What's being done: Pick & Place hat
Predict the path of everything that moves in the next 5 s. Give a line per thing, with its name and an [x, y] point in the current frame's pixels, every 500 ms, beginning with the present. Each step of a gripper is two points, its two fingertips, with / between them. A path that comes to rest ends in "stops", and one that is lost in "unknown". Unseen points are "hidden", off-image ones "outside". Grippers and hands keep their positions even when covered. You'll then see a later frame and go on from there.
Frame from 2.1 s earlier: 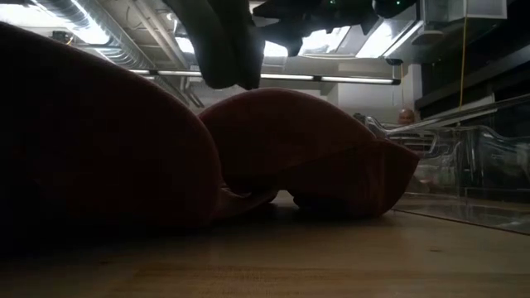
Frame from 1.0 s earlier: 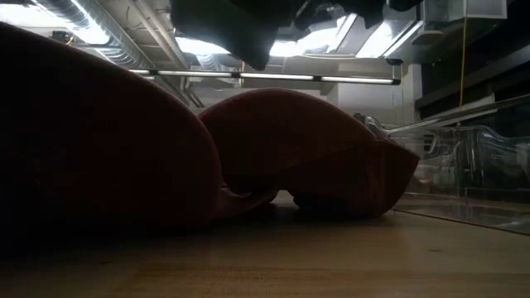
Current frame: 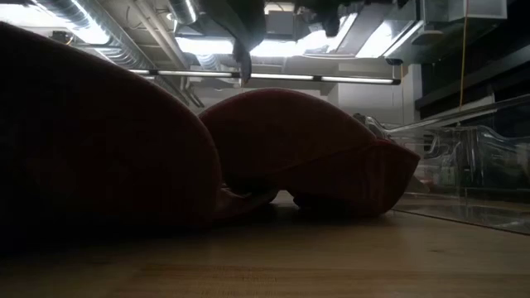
dark green baseball cap: [234, 15] [235, 23] [236, 31] [232, 35] [231, 35] [246, 37] [242, 35] [262, 41] [291, 43] [322, 42] [353, 41]
left gripper: outside outside [214, 0]/[207, 4] [212, 0]/[206, 5] [210, 0]/[205, 6] outside [226, 1]/[221, 7] [232, 0]/[228, 5] [230, 0]/[227, 4] [226, 0]/[225, 3] [222, 0]/[223, 2]
right gripper: [265, 0]/[267, 1] [259, 4]/[263, 22] [254, 8]/[259, 44] [252, 15]/[256, 56] [252, 18]/[254, 60] [252, 6]/[256, 49] [253, 16]/[255, 36] [263, 16]/[264, 26] [286, 12]/[287, 21] [311, 9]/[312, 18] [335, 5]/[337, 15]

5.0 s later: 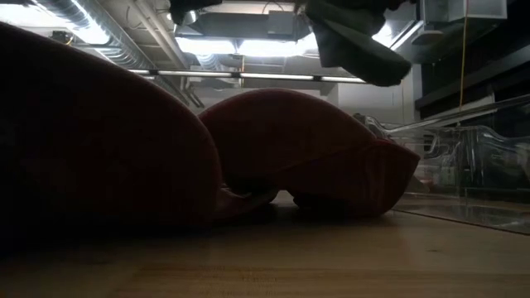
dark green baseball cap: [353, 41] [368, 43] [366, 61] [366, 62] [374, 53] [379, 49] [378, 53] [378, 56] [378, 59] [376, 76] [373, 108]
left gripper: [222, 0]/[223, 2] [195, 2]/[197, 22] [154, 22]/[155, 38] [148, 55]/[149, 68] [148, 69]/[148, 79] [147, 78]/[147, 86] stops
right gripper: [335, 5]/[337, 15] [349, 4]/[351, 14] [359, 26]/[362, 36] [359, 27]/[362, 37] [367, 15]/[370, 25] [373, 11]/[375, 21] [375, 19]/[378, 28] [376, 24]/[379, 33] [377, 29]/[379, 37] [376, 47]/[378, 55] [373, 77]/[376, 84]

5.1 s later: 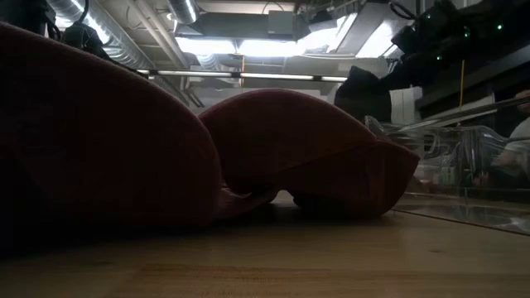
dark green baseball cap: [373, 114] [379, 136] [382, 147] stops
right gripper: [373, 83]/[375, 90] [386, 103]/[388, 110] [393, 113]/[396, 121] [392, 113]/[396, 122] [380, 94]/[387, 105] [374, 61]/[377, 79] [366, 42]/[366, 64] [349, 32]/[351, 58] [320, 25]/[332, 59] [287, 27]/[303, 75] [292, 65]/[310, 96]

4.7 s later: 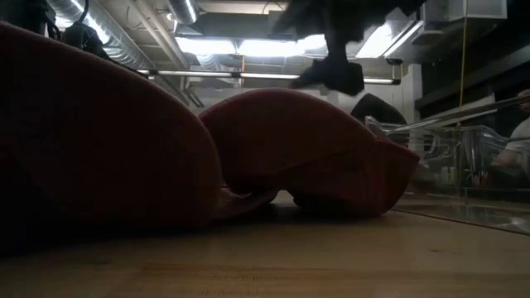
red baseball cap: [305, 153] [305, 153] [305, 153] [304, 153] [291, 136] [266, 89] [269, 75] [260, 84] [264, 95] [248, 92] [229, 79]
left gripper: [147, 78]/[147, 86] [147, 78]/[147, 86] [147, 78]/[147, 86] [147, 78]/[147, 86] [153, 72]/[152, 85] [148, 46]/[150, 67] [166, 13]/[170, 35] [227, 13]/[220, 31] [255, 37]/[244, 48] [250, 42]/[241, 57] [235, 36]/[227, 51]
right gripper: [272, 31]/[290, 86] [305, 89]/[324, 103] [302, 137]/[326, 150] [306, 149]/[315, 154] [284, 70]/[291, 73] [265, 21]/[273, 23] [258, 12]/[266, 14] [258, 28]/[264, 31] [255, 37]/[261, 42] [253, 35]/[261, 41] [255, 31]/[267, 40]

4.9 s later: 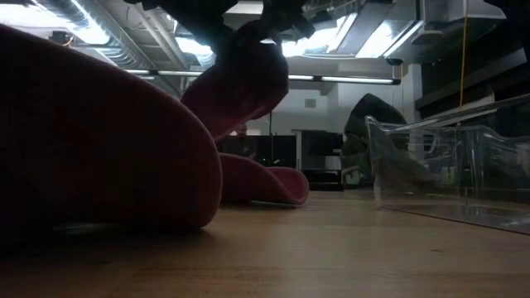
red baseball cap: [236, 84] [201, 56] [171, 3] [169, 3] [180, 2] [197, 2] [206, 3] [216, 3] [279, 10] [286, 46] [264, 69]
left gripper: [241, 40]/[234, 55] [209, 21]/[200, 35] outside outside outside outside outside outside outside outside [256, 5]/[248, 21]
right gripper: [255, 31]/[267, 40] outside outside outside outside outside outside outside outside [270, 12]/[277, 19] [264, 12]/[270, 20]

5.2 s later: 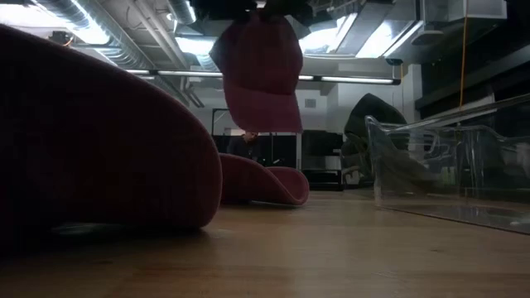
red baseball cap: [260, 71] [257, 64] [247, 55] [236, 44] [234, 31] [247, 38] [249, 42] [249, 45] [248, 48] [292, 32] [347, 11]
left gripper: [256, 5]/[248, 21] [254, 2]/[242, 14] [245, 3]/[232, 13] [234, 0]/[225, 5] outside [238, 0]/[233, 6] [239, 1]/[232, 10] [239, 3]/[232, 16] [239, 5]/[231, 22] [245, 2]/[238, 12] [219, 0]/[217, 1]
right gripper: [260, 12]/[266, 20] [260, 6]/[266, 14] [260, 1]/[267, 9] [260, 0]/[273, 6] [261, 0]/[284, 4] [257, 0]/[270, 13] [257, 3]/[267, 18] [258, 6]/[267, 22] [258, 10]/[267, 26] [279, 7]/[287, 23] outside

